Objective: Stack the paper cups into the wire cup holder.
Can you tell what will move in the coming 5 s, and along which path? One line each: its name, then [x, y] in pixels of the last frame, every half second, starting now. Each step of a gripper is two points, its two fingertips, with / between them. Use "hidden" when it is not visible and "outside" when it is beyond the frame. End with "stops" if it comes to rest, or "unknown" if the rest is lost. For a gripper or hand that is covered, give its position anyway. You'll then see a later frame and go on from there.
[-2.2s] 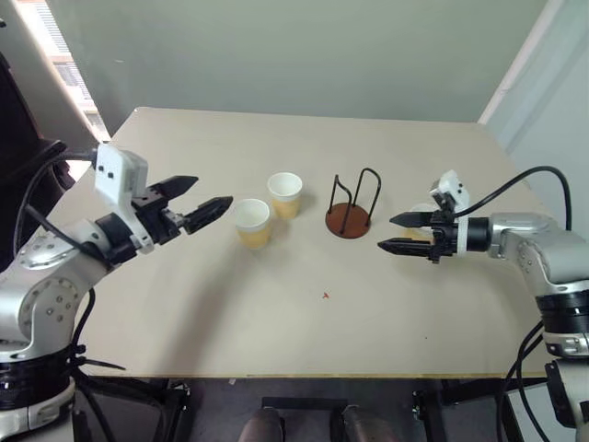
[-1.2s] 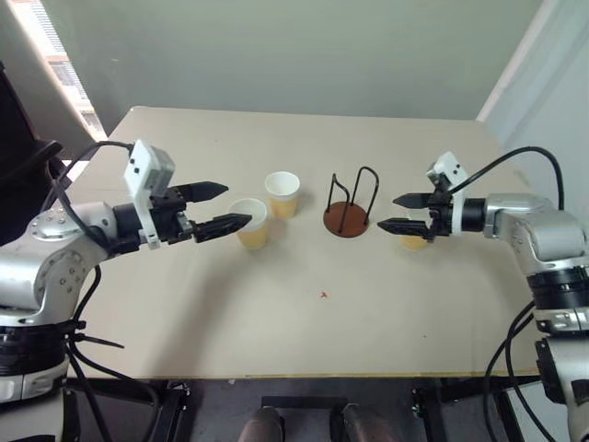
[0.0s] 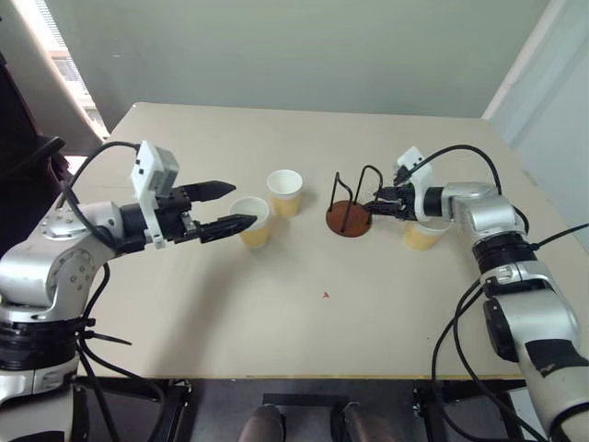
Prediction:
wire cup holder with wooden base: [352, 206] [362, 213] [357, 245] [339, 265] stops
left gripper: [237, 187]/[258, 217] [238, 199]/[258, 230] [248, 219]/[262, 255] [255, 229]/[265, 268] [249, 219]/[263, 255] [244, 204]/[258, 243] [237, 199]/[245, 243] [235, 207]/[239, 250] [246, 203]/[248, 245] [256, 216]/[258, 237] [262, 227]/[264, 230]
right gripper: [373, 193]/[362, 206] [380, 204]/[379, 207] [380, 234]/[378, 238] [361, 253]/[360, 258] [391, 246]/[384, 265] [404, 239]/[396, 267] [397, 233]/[392, 262] [394, 229]/[391, 259] [391, 220]/[387, 253] [396, 211]/[393, 245] [401, 203]/[398, 238]

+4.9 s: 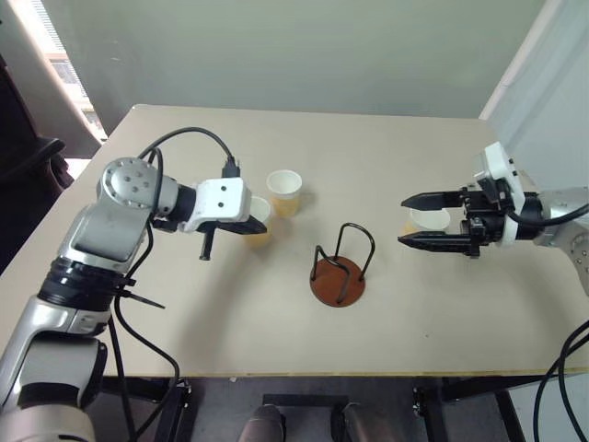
yellow and white paper cup: [254, 222] [254, 222] [254, 222] [254, 222] [260, 217] [308, 184] [353, 217] [345, 233] [346, 262] stops
left gripper: [265, 227]/[267, 230] [259, 220]/[257, 238] [255, 213]/[248, 249] [257, 214]/[255, 237] [259, 232]/[260, 236] [303, 189]/[309, 203] [343, 214]/[349, 233] [342, 223]/[341, 244] [369, 198]/[351, 240] [317, 196]/[308, 237] [264, 193]/[265, 233]
right gripper: [400, 203]/[398, 239] [401, 204]/[398, 238] [400, 206]/[398, 239] [399, 207]/[397, 241] [401, 211]/[398, 244] [413, 209]/[411, 244] [424, 211]/[420, 247] [424, 213]/[419, 249] [423, 208]/[415, 242] [425, 215]/[419, 242] [426, 223]/[423, 242]

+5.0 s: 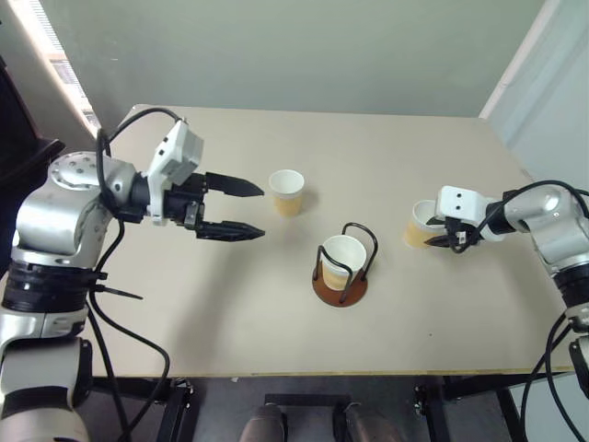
yellow and white paper cup: [424, 226] [421, 222] [375, 212] [348, 223] [345, 238] [342, 256] [342, 256] [342, 256] [346, 256] [349, 257] [353, 257]
yellow and white paper cup: [284, 193] [284, 193] [284, 193] [284, 193] [284, 193] [284, 193] [284, 193] [284, 193] [295, 185] [307, 176] [320, 166]
left gripper: [264, 193]/[265, 233] [263, 190]/[260, 232] [271, 203]/[264, 247] [276, 208]/[269, 251] [276, 206]/[269, 248] [281, 195]/[276, 236] [287, 192]/[278, 224] [293, 190]/[279, 213] [297, 185]/[288, 204] [303, 179]/[299, 193] [308, 173]/[310, 182]
right gripper: [426, 223]/[423, 242] [423, 224]/[418, 233] [383, 216]/[377, 231] [353, 229]/[349, 243] [348, 230]/[349, 251] [348, 188]/[356, 237] [360, 177]/[361, 221] [373, 165]/[365, 205] [380, 177]/[377, 221] [388, 189]/[391, 237] [397, 202]/[404, 254]

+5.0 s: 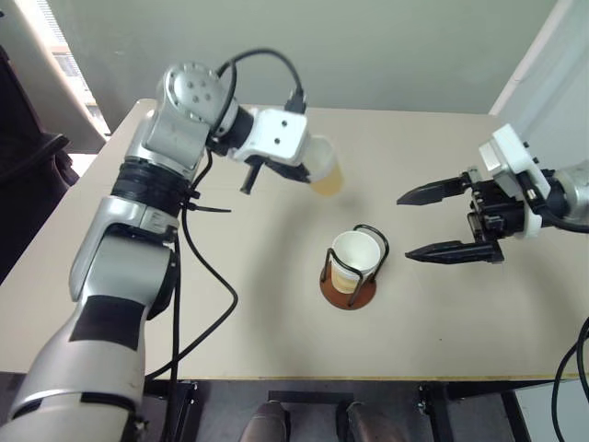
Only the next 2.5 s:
yellow and white paper cup: [320, 166] [352, 203] [351, 230] [354, 237] [355, 250] [355, 250]
left gripper: [308, 173]/[310, 182] [337, 207]/[338, 218] [337, 232]/[335, 243] [345, 230]/[334, 248] [336, 196]/[321, 236] [240, 168]/[267, 192]
right gripper: [397, 202]/[404, 254] [405, 212]/[413, 262] [418, 210]/[423, 258] [423, 206]/[427, 254] [434, 198]/[433, 242] [445, 196]/[433, 226]

